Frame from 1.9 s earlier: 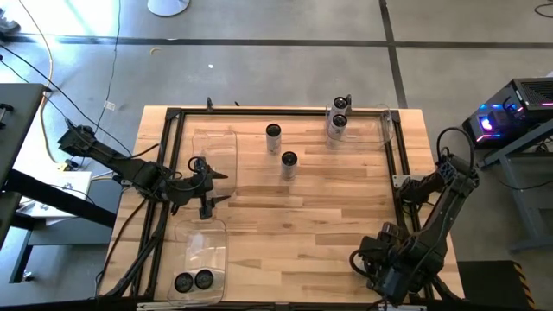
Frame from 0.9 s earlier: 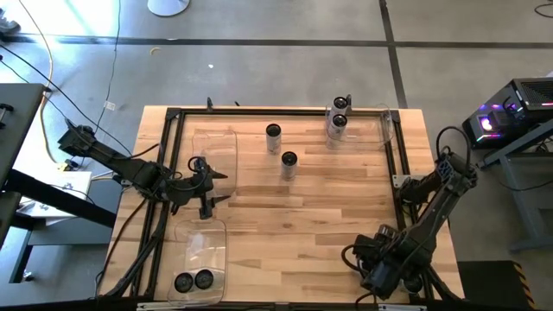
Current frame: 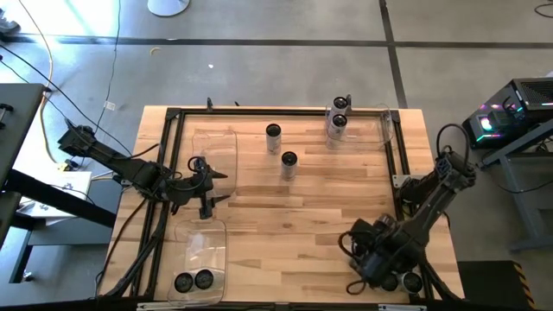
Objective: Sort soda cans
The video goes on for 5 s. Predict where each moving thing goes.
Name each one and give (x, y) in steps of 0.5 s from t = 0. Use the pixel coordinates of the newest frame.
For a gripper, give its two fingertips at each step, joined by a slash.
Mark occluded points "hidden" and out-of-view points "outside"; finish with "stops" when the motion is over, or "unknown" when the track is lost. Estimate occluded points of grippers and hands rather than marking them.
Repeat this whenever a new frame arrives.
silver can with black top: hidden hidden (351, 259) (353, 260) hidden (368, 263) hidden (289, 194) (284, 201) (283, 206) (283, 210)
robot's left gripper: (228, 177)/(231, 195) (228, 177)/(231, 195) (228, 177)/(231, 195) (228, 177)/(231, 195) (228, 177)/(231, 195) (228, 177)/(230, 195) (228, 175)/(231, 193) (228, 172)/(232, 190) (233, 175)/(238, 193) (246, 187)/(251, 204) (249, 188)/(254, 205)
robot's right gripper: (358, 249)/(369, 234) (358, 247)/(369, 231) (359, 250)/(369, 233) (346, 258)/(351, 239) (346, 264)/(348, 245) (341, 258)/(343, 243) (284, 209)/(290, 197) (282, 203)/(285, 190) (275, 208)/(277, 195) (275, 214)/(277, 200) (276, 219)/(278, 205)

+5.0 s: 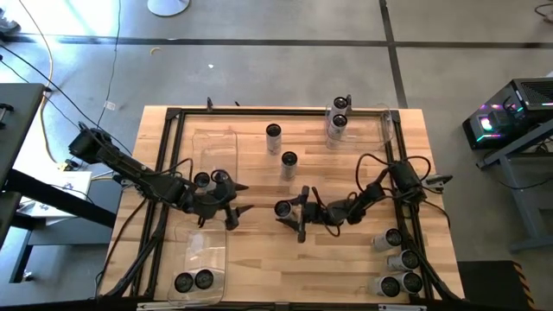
silver can with black top: (283, 210) (284, 210) (289, 212) (292, 214) (293, 215) (293, 217) (295, 215) (293, 213) (289, 210) stops
robot's left gripper: (249, 188)/(254, 205) (253, 190)/(257, 207) (265, 195)/(267, 214) (269, 198)/(271, 216) (270, 200)/(271, 219) (286, 206)/(287, 225) (287, 197)/(290, 215) (279, 193)/(282, 211) (282, 196)/(284, 214) (279, 195)/(281, 214) (276, 192)/(279, 210)
robot's right gripper: (276, 219)/(278, 205) (277, 220)/(279, 204) (277, 220)/(279, 204) (277, 218)/(280, 201) (292, 227)/(294, 208) (307, 223)/(311, 207) (301, 214)/(306, 199) (302, 222)/(306, 207) (298, 220)/(301, 205) (292, 211)/(295, 196) (293, 213)/(296, 198)

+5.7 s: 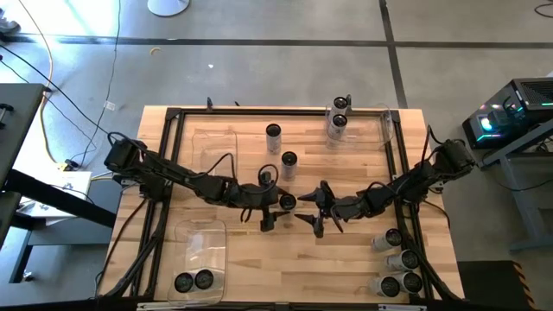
silver can with black top: (288, 206) (288, 205) (278, 198) (251, 183) (222, 173) (222, 178) (221, 179) (218, 183) (218, 186) (217, 190) (215, 194)
clear plastic bin: (214, 163) (214, 163) (214, 163) (214, 163) (214, 163) (213, 163) (212, 164) (211, 166) (211, 168) (211, 172) (211, 175)
robot's left gripper: (288, 194)/(290, 212) (290, 194)/(291, 212) (286, 193)/(288, 208) (240, 165)/(245, 181) (221, 161)/(227, 175) (221, 167)/(226, 181) (219, 168)/(225, 181) (215, 171)/(221, 183) (215, 176)/(220, 189) (214, 179)/(219, 192) (213, 183)/(217, 196)

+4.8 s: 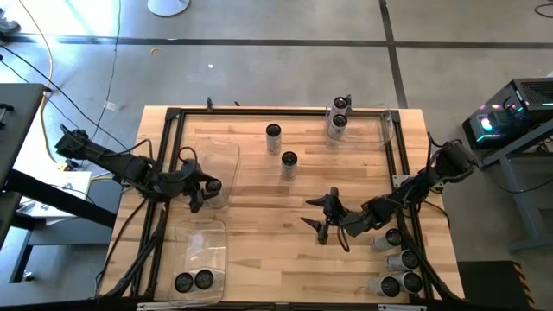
robot's left gripper: (213, 182)/(218, 195) (212, 183)/(216, 196) (212, 183)/(215, 197) (209, 185)/(212, 199) (211, 185)/(214, 200) (211, 184)/(213, 201) (208, 178)/(209, 197) (189, 182)/(194, 201) (196, 184)/(200, 204) (201, 192)/(204, 213) (202, 192)/(204, 213)
robot's right gripper: (300, 218)/(305, 202) (300, 218)/(305, 202) (300, 218)/(305, 202) (300, 218)/(305, 202) (300, 218)/(305, 203) (300, 218)/(305, 203) (300, 217)/(305, 202) (281, 217)/(282, 199) (236, 211)/(232, 197) (226, 204)/(222, 193) (227, 188)/(226, 180)

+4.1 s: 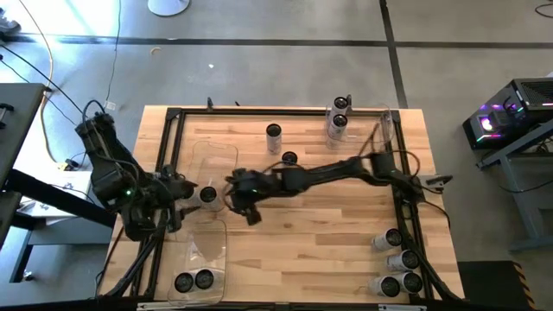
silver can with black top: (212, 199) (211, 193) (211, 186) (213, 182) stops
clear plastic bin: (210, 176) (210, 170) (211, 165) (214, 161) stops
silver can with black top: (190, 195) (190, 189) (190, 182) (193, 178) stops
robot's left gripper: (199, 186)/(202, 206) (201, 192)/(204, 213) (202, 192)/(204, 213) (201, 192)/(204, 213) (201, 193)/(204, 213) (203, 192)/(209, 211) (211, 193)/(220, 212) (216, 177)/(226, 194) stops
robot's right gripper: (231, 209)/(227, 196) (226, 201)/(223, 191) (228, 185)/(226, 178) (231, 179)/(229, 172) (235, 177)/(234, 170) (248, 179)/(247, 171) (286, 195)/(286, 187) (293, 183)/(294, 174) (297, 174)/(298, 156) (283, 168)/(285, 150) (281, 168)/(284, 152)

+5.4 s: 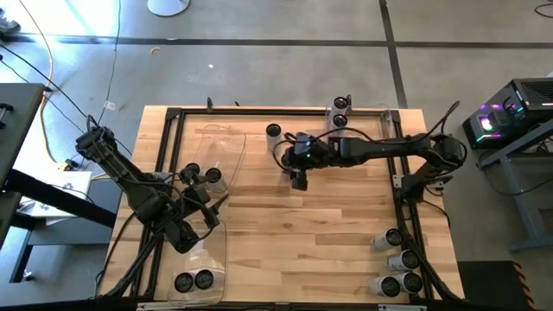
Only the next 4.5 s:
robot's right gripper: (282, 171)/(284, 157) (280, 166)/(284, 153) (280, 167)/(284, 153) (281, 171)/(285, 158) (282, 170)/(285, 157) (284, 171)/(287, 157) (282, 170)/(285, 157) (283, 173)/(286, 159) (287, 179)/(289, 164) (289, 181)/(291, 165)

